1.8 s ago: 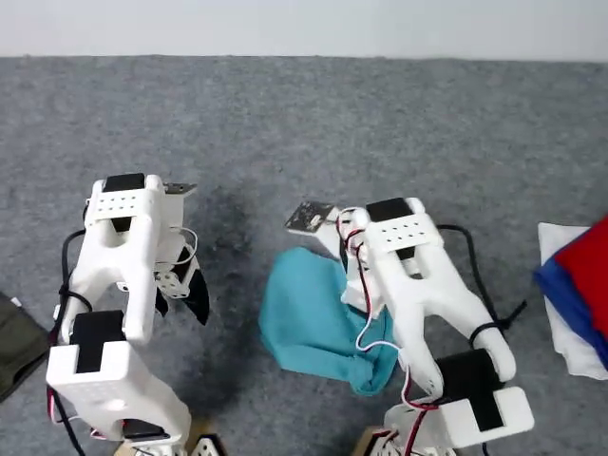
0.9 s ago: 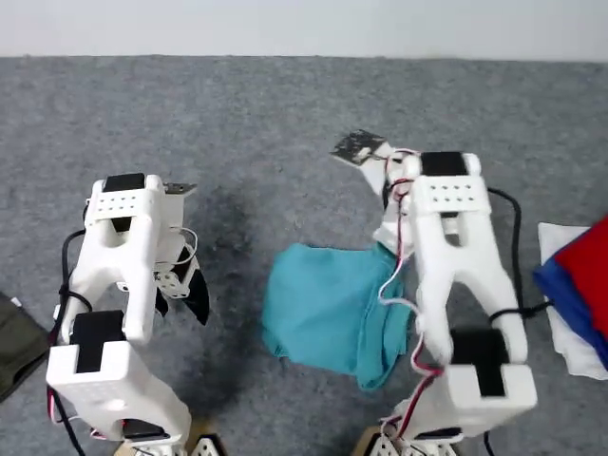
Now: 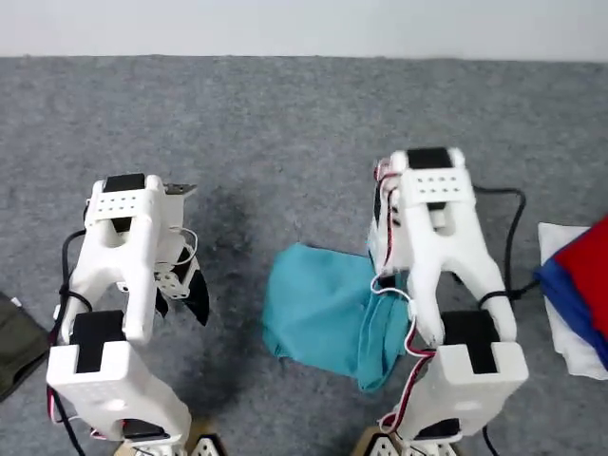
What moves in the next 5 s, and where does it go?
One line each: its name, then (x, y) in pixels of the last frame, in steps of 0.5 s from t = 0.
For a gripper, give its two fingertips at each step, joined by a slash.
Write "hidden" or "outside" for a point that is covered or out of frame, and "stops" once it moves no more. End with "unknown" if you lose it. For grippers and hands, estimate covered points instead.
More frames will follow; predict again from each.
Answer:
teal folded shirt: (337, 313) (337, 313) (335, 314) (329, 297) (402, 237) (589, 249) (599, 287) stops
left gripper: (204, 325)/(163, 317) (200, 342)/(166, 334) (202, 355)/(170, 349) (203, 361)/(172, 355) (203, 362)/(172, 355) (203, 362)/(172, 355) (203, 362)/(172, 355) (203, 362)/(172, 355) (203, 362)/(172, 355) (203, 362)/(172, 355) outside
right gripper: (386, 290)/(458, 282) (377, 324)/(440, 301) (368, 335)/(403, 319) (368, 305)/(383, 299) (448, 237)/(460, 237) outside outside outside outside outside outside

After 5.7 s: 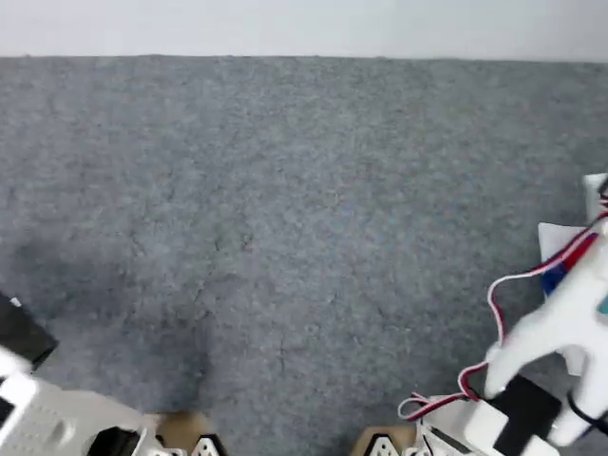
olive green printed T-shirt: (17, 345) (18, 343) (27, 319) (81, 263) (196, 291) (204, 299) (209, 304) stops
left gripper: outside outside outside (209, 286)/(200, 287) (310, 310)/(302, 316) (168, 325)/(161, 337) (70, 361)/(63, 377) (63, 382)/(57, 396) (68, 385)/(62, 398) (80, 391)/(74, 402) (91, 396)/(85, 406)
right gripper: outside (549, 253)/(581, 260) (489, 269)/(519, 273) (437, 274)/(467, 276) (422, 279)/(452, 279) (347, 303)/(374, 291) (258, 331)/(283, 308) (225, 307)/(243, 290) (229, 299)/(239, 291) (224, 305)/(237, 294) (219, 310)/(234, 297)

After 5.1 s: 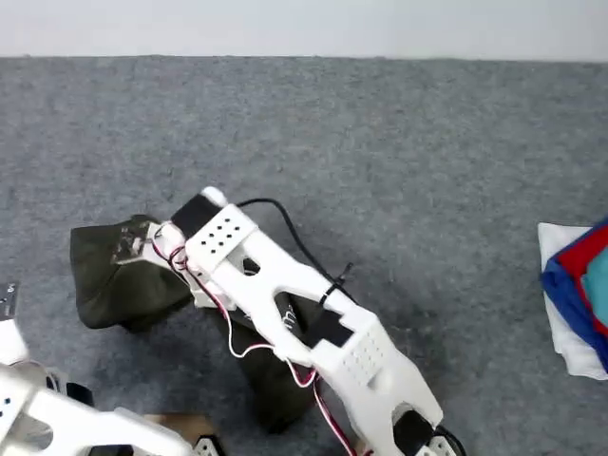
olive green printed T-shirt: (209, 304) (234, 294) (275, 277) (324, 272) (362, 268) (363, 268) (352, 256) (330, 237) (318, 232) (307, 227) (306, 226)
left gripper: (93, 397)/(87, 407) (94, 397)/(88, 407) (96, 398)/(90, 408) (166, 318)/(157, 329) (234, 251)/(216, 259) (279, 245)/(249, 245) (267, 222)/(256, 222) (243, 177)/(230, 177) (258, 184)/(235, 181) (275, 224)/(244, 218) (288, 318)/(257, 297)
right gripper: (219, 311)/(234, 297) (275, 279)/(284, 272) (357, 236)/(367, 231) (431, 228)/(451, 230) (484, 230)/(513, 238) (470, 254)/(499, 262) (472, 254)/(500, 261) (471, 258)/(498, 265) (467, 269)/(495, 274) (465, 278)/(492, 281) (471, 281)/(499, 284)

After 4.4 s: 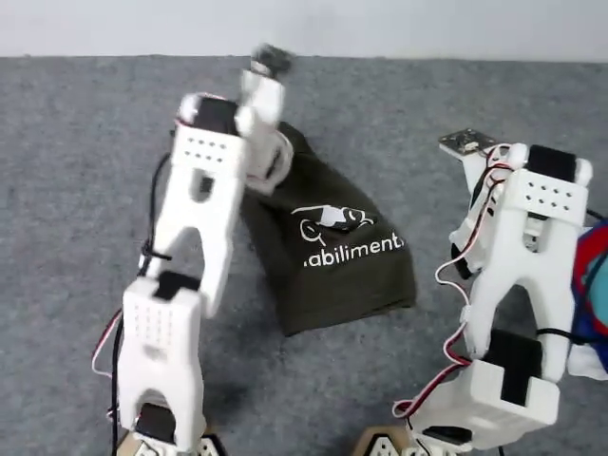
olive green printed T-shirt: (309, 228) (306, 226) (306, 226) (297, 218) (279, 206) (244, 211) (195, 227) (166, 236) (166, 236) (168, 236) (177, 248)
left gripper: (270, 190)/(239, 184) (286, 303)/(255, 286) (305, 340)/(274, 318) (275, 318)/(250, 305) (209, 273)/(194, 272) (173, 238)/(160, 247) (156, 210)/(139, 227) (215, 266)/(181, 269) (227, 299)/(197, 293) (229, 295)/(215, 292) (250, 305)/(240, 305)
right gripper: (465, 278)/(492, 281) (470, 280)/(497, 283) (488, 288)/(515, 294) (498, 293)/(525, 299) (498, 293)/(525, 299) (491, 290)/(518, 295) (479, 285)/(507, 289) (473, 282)/(501, 286) stops

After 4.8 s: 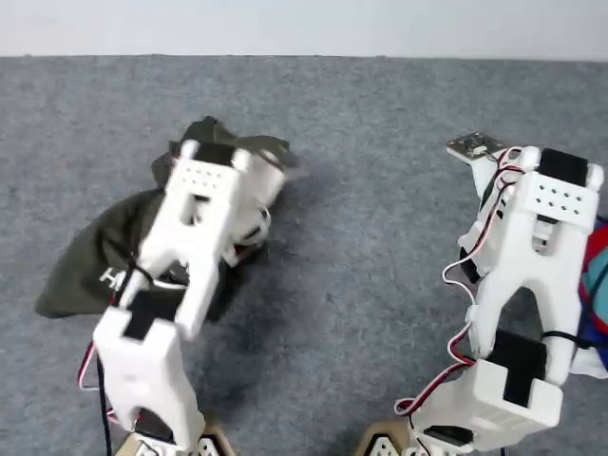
olive green printed T-shirt: (170, 237) (188, 264) (203, 285) (203, 285) (203, 285) (203, 285) (207, 283) (230, 276) (263, 277) (290, 280) (290, 280)
left gripper: (243, 283)/(234, 282) (260, 339)/(250, 340) (271, 367)/(243, 368) (180, 310)/(160, 324) (120, 288)/(104, 308) (109, 320)/(88, 332) (101, 347)/(76, 352) (104, 351)/(78, 355) stops
right gripper: (473, 282)/(501, 286) (473, 282)/(501, 286) (467, 282)/(494, 285) (369, 274)/(394, 266) (305, 263)/(327, 251) (294, 247)/(309, 239) (298, 230)/(307, 224) (371, 222)/(382, 220) (475, 282)/(485, 284) (497, 297)/(509, 300) (414, 253)/(434, 249)

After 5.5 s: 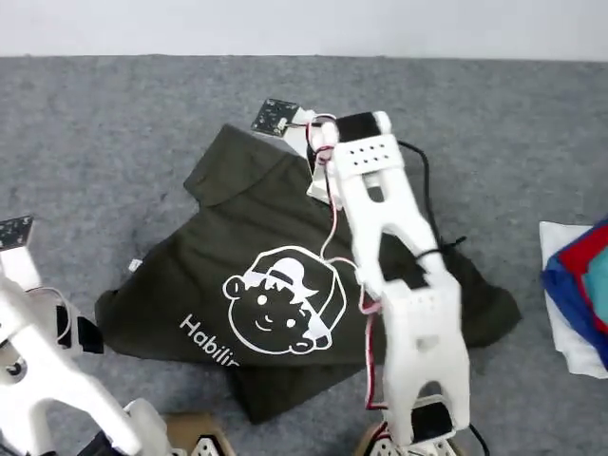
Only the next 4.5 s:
olive green printed T-shirt: (290, 280) (290, 280) (290, 280) (290, 280) (290, 280) (291, 279) (311, 267) (329, 264) stops
left gripper: (104, 351)/(78, 355) (107, 355)/(80, 358) (103, 359)/(76, 363) (102, 360)/(75, 364) (103, 361)/(76, 365) (103, 361)/(76, 365) (103, 361)/(76, 365) (104, 359)/(78, 363) (166, 316)/(141, 329) (250, 348)/(219, 351)
right gripper: (332, 209)/(358, 198) (332, 208)/(358, 197) (378, 197)/(400, 193) (362, 201)/(383, 196) (328, 210)/(348, 200) (335, 205)/(348, 198) (373, 192)/(383, 190) (414, 190)/(425, 189) (433, 175)/(454, 177) (485, 209)/(509, 215)

